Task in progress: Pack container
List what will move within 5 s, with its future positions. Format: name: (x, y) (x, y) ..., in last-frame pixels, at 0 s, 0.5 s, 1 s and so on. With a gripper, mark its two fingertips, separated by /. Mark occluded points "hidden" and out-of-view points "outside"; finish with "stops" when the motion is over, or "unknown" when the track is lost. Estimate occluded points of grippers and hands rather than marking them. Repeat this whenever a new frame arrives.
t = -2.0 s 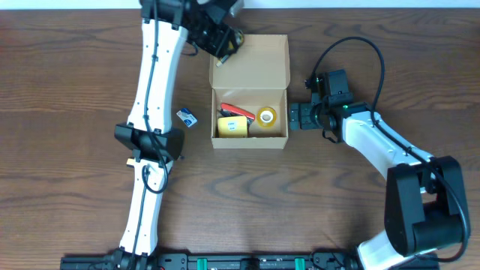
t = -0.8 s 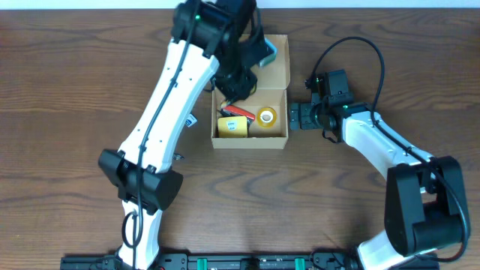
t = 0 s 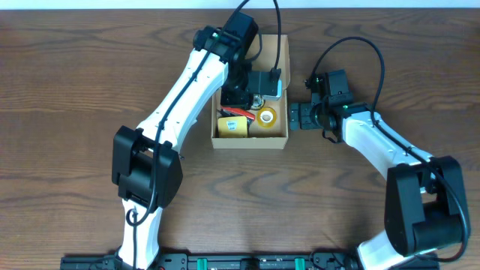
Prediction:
yellow correction tape dispenser: (250, 102) (259, 102) (262, 109) (264, 115) (266, 122) (266, 127) (265, 131) stops
robot's left gripper: (249, 95)/(248, 106) (260, 95)/(258, 105) (264, 99)/(261, 110) (267, 106)/(265, 116) (268, 119)/(266, 128) (269, 120)/(267, 130) (269, 118)/(267, 132) (267, 114)/(265, 127) (255, 81)/(255, 94) (188, 73)/(190, 74) (163, 76)/(164, 76)

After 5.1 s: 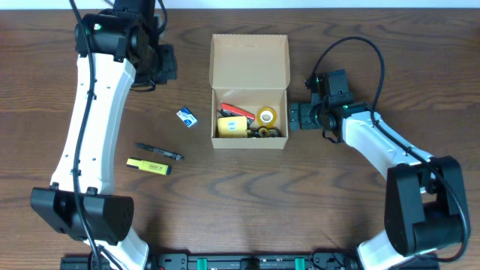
small blue and white box: (187, 117) (187, 117) (187, 117) (187, 117) (187, 117) hidden hidden hidden hidden hidden (171, 62)
robot's left gripper: (161, 75)/(162, 75) (163, 100)/(164, 99) (175, 117)/(183, 98) (179, 119)/(190, 102) (181, 120)/(192, 106) (183, 124)/(193, 113) (183, 124)/(193, 114) (184, 124)/(192, 115) (177, 125)/(181, 120) (162, 71)/(169, 69) (181, 49)/(189, 48)

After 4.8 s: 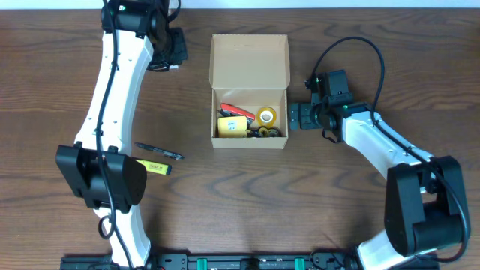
small blue and white box: (171, 62) hidden (249, 70) (267, 98) (268, 101) (267, 104) (266, 105) (266, 104) (266, 102) stops
robot's left gripper: (167, 59)/(175, 58) (207, 40)/(214, 43) (245, 70)/(249, 76) (266, 95)/(266, 102) (267, 98)/(267, 105) (268, 100)/(268, 107) (269, 89)/(268, 118) (266, 87)/(268, 107) (218, 83)/(223, 91) (186, 80)/(186, 80) (164, 102)/(165, 102)

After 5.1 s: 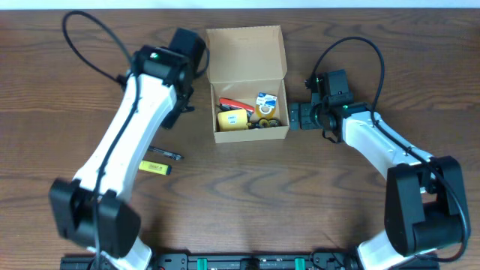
black pen: (160, 151) (160, 151) (160, 151) (160, 151) (160, 151) (160, 151) (160, 151) (158, 155) (157, 159) (157, 150) (150, 105)
robot's left gripper: (164, 113)/(165, 113) (168, 121)/(169, 120) (172, 111)/(172, 111) (150, 129)/(151, 128) (142, 157)/(148, 150) (156, 159)/(162, 140) (159, 159)/(161, 146) (160, 160)/(161, 152) (159, 164)/(159, 161) (158, 159)/(158, 158) (155, 97)/(155, 96)

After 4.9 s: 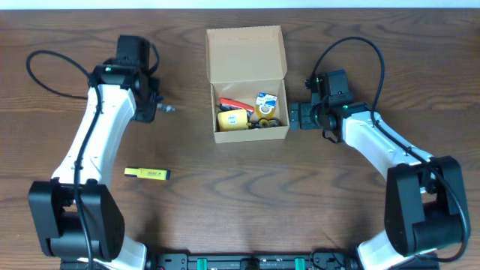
robot's left gripper: (148, 104)/(149, 103) (184, 80)/(185, 79) (215, 84)/(216, 84) (238, 107)/(238, 108) (254, 113)/(254, 114) (247, 117)/(247, 118) (250, 123)/(250, 123) (249, 127)/(249, 128) (250, 123)/(249, 131) (250, 104)/(250, 110) (241, 76)/(241, 77)

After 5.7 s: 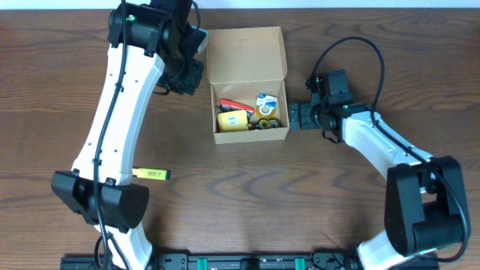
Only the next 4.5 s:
yellow highlighter: (147, 174) (147, 174) (147, 174) (147, 174) (147, 174) (147, 174) (147, 174) (145, 161) (140, 127) (138, 107)
robot's left gripper: (185, 86)/(186, 87) (167, 128)/(168, 128) (156, 168)/(157, 169) (147, 170)/(148, 169) (149, 168)/(153, 161) (149, 185)/(154, 169) (149, 184)/(153, 168) (149, 179)/(150, 173) (147, 153)/(149, 148) (145, 75)/(151, 72)

